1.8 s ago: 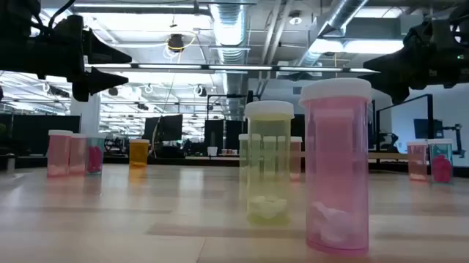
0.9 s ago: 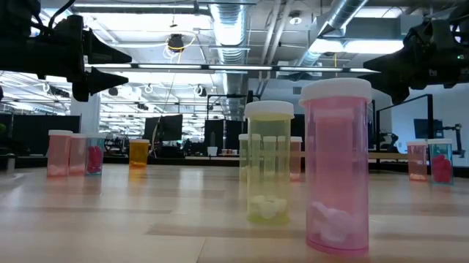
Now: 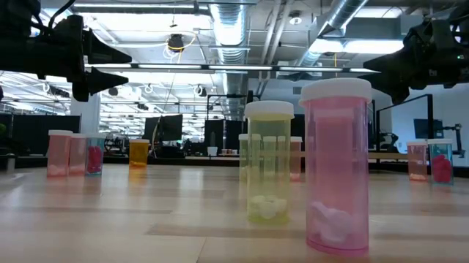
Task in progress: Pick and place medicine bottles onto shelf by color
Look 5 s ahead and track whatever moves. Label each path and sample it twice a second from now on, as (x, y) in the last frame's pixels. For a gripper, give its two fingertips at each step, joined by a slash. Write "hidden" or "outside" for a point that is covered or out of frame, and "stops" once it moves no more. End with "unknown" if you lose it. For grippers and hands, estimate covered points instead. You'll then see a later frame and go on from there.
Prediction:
robot's right gripper: (362, 69)/(356, 83) (362, 69)/(356, 83) (362, 69)/(356, 83) (363, 67)/(357, 82) (367, 28)/(360, 46) (371, 15)/(363, 34) (375, 4)/(367, 25) (349, 12)/(348, 33) (336, 51)/(350, 68) (365, 93)/(393, 99) (391, 119)/(423, 119)

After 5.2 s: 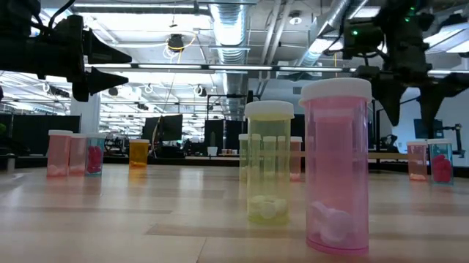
red bottle with white cap: (417, 161) (417, 161) (417, 161) (415, 161) (413, 159) (393, 131) (390, 129) (369, 133) hidden hidden hidden
robot's right gripper: (395, 127)/(429, 130) (403, 141)/(439, 146) (403, 156)/(438, 159) (400, 157)/(424, 160) (403, 155)/(421, 157) (386, 128)/(402, 129) (389, 127)/(401, 127) (362, 130)/(371, 130) (335, 135)/(343, 135) (323, 140)/(331, 140) (320, 142)/(329, 142)

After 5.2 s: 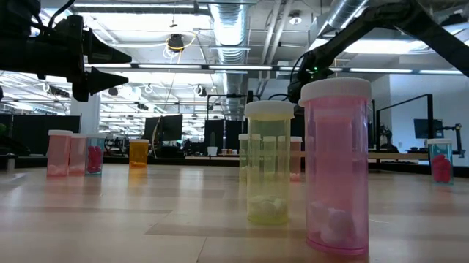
teal bottle with red pills: (441, 161) (441, 161) (441, 161) (441, 161) (441, 161) (441, 161) (441, 161) (441, 161) (441, 161) (430, 149) (414, 129)
robot's right gripper: (319, 142)/(328, 142) (317, 139)/(331, 140) (317, 120)/(333, 122) (342, 99)/(361, 101) (393, 106)/(419, 108) (428, 119)/(463, 124) (427, 142)/(462, 147) (426, 156)/(460, 158) (427, 157)/(454, 160) (430, 157)/(452, 159) (405, 126)/(422, 127)

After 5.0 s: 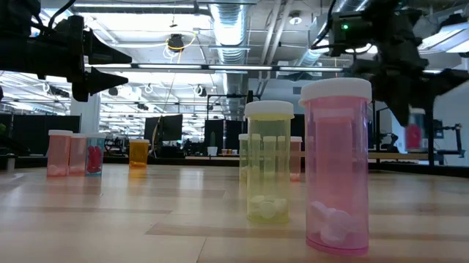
teal bottle with red pills: (414, 129) (380, 121) hidden hidden hidden hidden hidden hidden hidden hidden hidden
robot's right gripper: (405, 126)/(422, 127) (374, 118)/(387, 119) (353, 131)/(366, 131) (347, 133)/(359, 133) (348, 134)/(358, 135) (344, 138)/(354, 139) (339, 145)/(349, 146) (334, 142)/(344, 143) (331, 141)/(342, 143) (329, 127)/(346, 128) (340, 111)/(360, 110)

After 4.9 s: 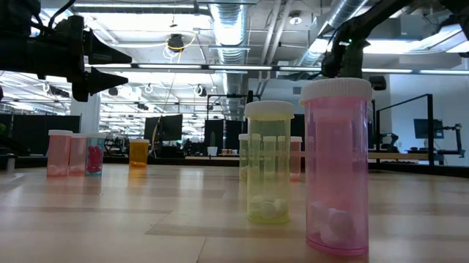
robot's right gripper: (337, 113)/(357, 112) (342, 97)/(364, 96) (322, 84)/(347, 83) (305, 74)/(336, 75) (304, 93)/(332, 99) (295, 98)/(316, 107) (281, 102)/(306, 111) (276, 132)/(309, 141) (278, 145)/(305, 153) (283, 152)/(303, 157) (287, 153)/(301, 156)

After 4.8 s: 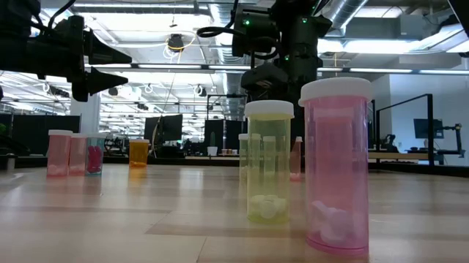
red bottle with white cap: (290, 159) (303, 153) (307, 131) hidden (309, 128) (303, 132) (300, 136) (301, 136) (304, 138) stops
robot's right gripper: (286, 153)/(300, 156) (296, 152)/(310, 154) (299, 125)/(313, 128) (304, 120)/(317, 122) (298, 125)/(309, 127) (295, 133)/(306, 134) (288, 133)/(299, 134) (292, 134)/(303, 134) (297, 135)/(308, 135) (299, 138)/(308, 139) (298, 140)/(307, 141)

